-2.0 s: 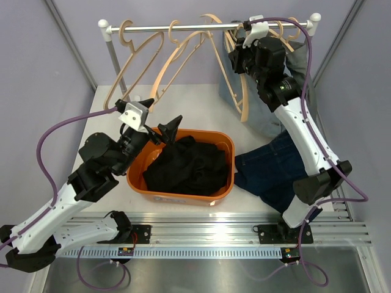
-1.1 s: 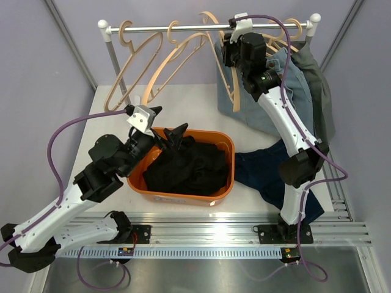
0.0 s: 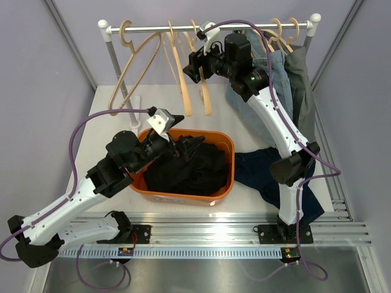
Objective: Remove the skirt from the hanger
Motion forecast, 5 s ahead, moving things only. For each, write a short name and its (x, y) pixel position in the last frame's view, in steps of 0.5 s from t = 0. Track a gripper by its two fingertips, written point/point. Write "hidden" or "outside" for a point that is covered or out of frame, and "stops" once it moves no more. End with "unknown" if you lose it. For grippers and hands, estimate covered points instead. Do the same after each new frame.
beige plastic hanger: (199, 68) (197, 68) (192, 68) (192, 68) (189, 66) stops
dark blue denim skirt: (277, 178) (277, 178) (277, 178) (277, 178) (276, 178) (269, 172) (241, 149) (219, 148) (197, 147) (201, 154) (204, 160)
robot's left gripper: (185, 118)/(205, 136) (189, 121)/(208, 140) (190, 127)/(207, 147) (190, 133)/(206, 154) (187, 136)/(202, 157) (182, 135)/(199, 156) (188, 128)/(204, 151) (161, 114)/(181, 141) (144, 117)/(166, 139) (161, 116)/(183, 136) (179, 133)/(198, 148)
robot's right gripper: (184, 71)/(197, 59) (201, 66)/(216, 48) (247, 140)/(252, 114) (268, 194)/(265, 174) (265, 188)/(265, 175) (260, 161)/(260, 161) (257, 109)/(257, 109) (212, 84)/(212, 84) (202, 110)/(202, 110) (213, 149)/(213, 149) (209, 173)/(209, 172)

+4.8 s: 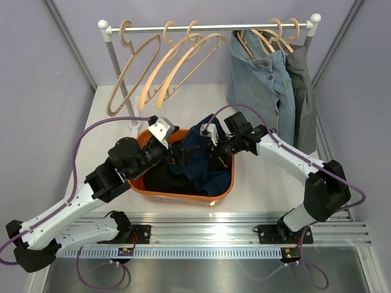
dark blue denim skirt: (205, 160) (203, 159) (202, 159) (200, 159) (195, 160) (188, 165) (186, 166) (185, 173) (186, 179) stops
orange plastic bin: (181, 166) (181, 166) (181, 166) (181, 166) (180, 166) (176, 169) stops
robot's left gripper: (179, 128)/(199, 146) (175, 132)/(194, 141) (189, 132)/(208, 138) (189, 144)/(197, 146) (179, 148)/(180, 148) (171, 157)/(171, 157) (171, 158)/(171, 158) (170, 169)/(171, 170) (183, 169)/(185, 175) (173, 138)/(188, 157) (171, 132)/(189, 148)
robot's right gripper: (208, 169)/(208, 169) (211, 166)/(214, 155) (237, 135)/(243, 120) (247, 130)/(254, 114) (257, 115)/(267, 99) (261, 94)/(275, 82) (259, 97)/(272, 86) (238, 124)/(244, 113) (241, 108)/(248, 94) (266, 55)/(283, 49) (264, 56)/(280, 53)

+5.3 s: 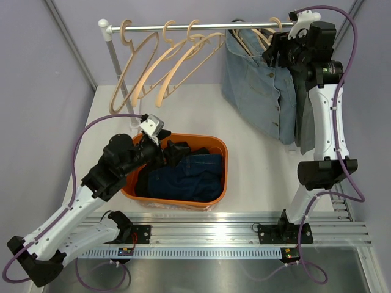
beige plastic hanger: (189, 63) (186, 64) (183, 64) (181, 65) (183, 65) (187, 65) (189, 66) (191, 68) (193, 68) (195, 68) (198, 67)
beige plastic hanger: (261, 45) (257, 43) (253, 41) (252, 43) (253, 42) (262, 43) (264, 39) (264, 56) (263, 90) (262, 121) (261, 136)
light blue buttoned denim skirt: (260, 86) (254, 83) (249, 81) (249, 82) (250, 83) (258, 87) (261, 87) (266, 104) (273, 134) (280, 160) (285, 170)
robot's left gripper: (171, 133)/(189, 148) (173, 132)/(190, 147) (173, 132)/(191, 146) (174, 132)/(191, 146) (174, 131)/(191, 146) (175, 131)/(192, 146) (177, 128)/(194, 143) (186, 112)/(203, 124) (208, 98)/(227, 113) (229, 96)/(240, 117) (244, 111)/(245, 127)
robot's right gripper: (263, 55)/(278, 52) (263, 55)/(273, 52) (252, 62)/(269, 54) (254, 65)/(267, 56) (259, 63)/(263, 60) (268, 60)/(272, 58) (272, 54)/(276, 52) (271, 71)/(275, 68) (276, 105)/(280, 102) (276, 136)/(281, 131) (278, 149)/(281, 144)

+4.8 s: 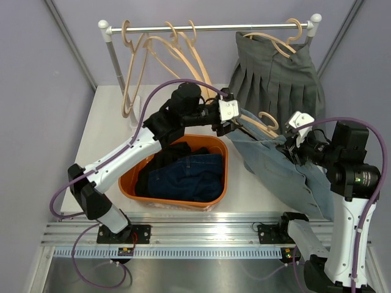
beige plastic hanger: (261, 133) (260, 141) (260, 143) (260, 144) (263, 146) (263, 145) (265, 137) (265, 134) (265, 134) (266, 133) (268, 132)
light blue buttoned denim skirt: (284, 168) (287, 174) (287, 176) (284, 180) (282, 181) (283, 177) (283, 166) stops
robot's left gripper: (240, 104)/(243, 125) (252, 126)/(251, 136) (252, 133)/(252, 134) (252, 134)/(252, 136) (255, 137)/(255, 140) (255, 135)/(255, 137) (257, 128)/(257, 131) (257, 125)/(257, 127) (260, 122)/(260, 124) (260, 120)/(259, 122) (262, 105)/(262, 120)
robot's right gripper: (277, 146)/(281, 141) (279, 152)/(283, 147) (281, 154)/(284, 148) (277, 156)/(286, 141) (277, 140)/(291, 126) (287, 116)/(308, 106) (273, 134)/(283, 120) (271, 129)/(277, 116) (274, 131)/(279, 121) (276, 131)/(279, 126) (276, 130)/(276, 129)

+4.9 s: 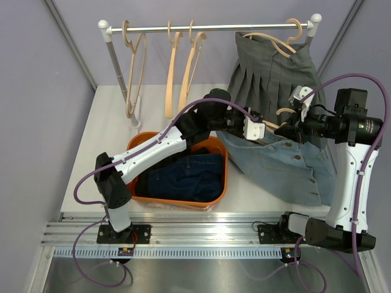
beige plastic hanger: (268, 132) (272, 131) (276, 133) (276, 132) (277, 130) (277, 125) (277, 120) (278, 119) (273, 126) (263, 130) (248, 131)
light blue buttoned denim skirt: (282, 165) (283, 164) (285, 166) (286, 166) (286, 164) (286, 164) (286, 164) (287, 166) (289, 169) (289, 168) (287, 172)
robot's left gripper: (260, 115)/(260, 120) (258, 95)/(264, 120) (228, 82)/(244, 91) (234, 103)/(245, 108) (239, 113)/(239, 113) (232, 110)/(232, 110) (224, 112)/(232, 115) (231, 106)/(243, 124) (253, 99)/(255, 122) (258, 122)/(258, 126) (239, 123)/(239, 125)
robot's right gripper: (276, 130)/(276, 129) (284, 132)/(285, 131) (290, 134)/(291, 134) (290, 134)/(291, 133) (291, 131)/(292, 130) (290, 129)/(291, 128) (291, 124)/(292, 124) (290, 121)/(291, 120) (285, 126)/(285, 125) (275, 129)/(275, 128) (274, 129)/(279, 116)

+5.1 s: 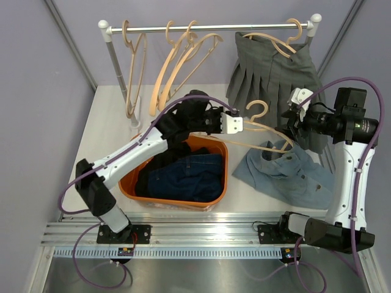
beige plastic hanger: (244, 131) (239, 126) (239, 126) (245, 130) (256, 131) (263, 109) (270, 88) (269, 73) (253, 68) (243, 66) (242, 66)
robot's left gripper: (231, 120)/(231, 122) (214, 115)/(215, 117) (214, 114)/(214, 117) (218, 115)/(218, 117) (212, 88)/(224, 114) (164, 69)/(191, 89) (148, 106)/(174, 119) (144, 109)/(170, 120) (144, 113)/(169, 124) (143, 116)/(167, 127) (146, 116)/(170, 127)
robot's right gripper: (275, 128)/(281, 115) (271, 127)/(277, 108) (250, 136)/(252, 122) (253, 131)/(254, 128) (264, 139)/(265, 137) (274, 122)/(276, 120) (280, 93)/(283, 92) (280, 74)/(283, 72) (261, 64)/(264, 62) (247, 67)/(250, 65) (240, 72)/(250, 66)

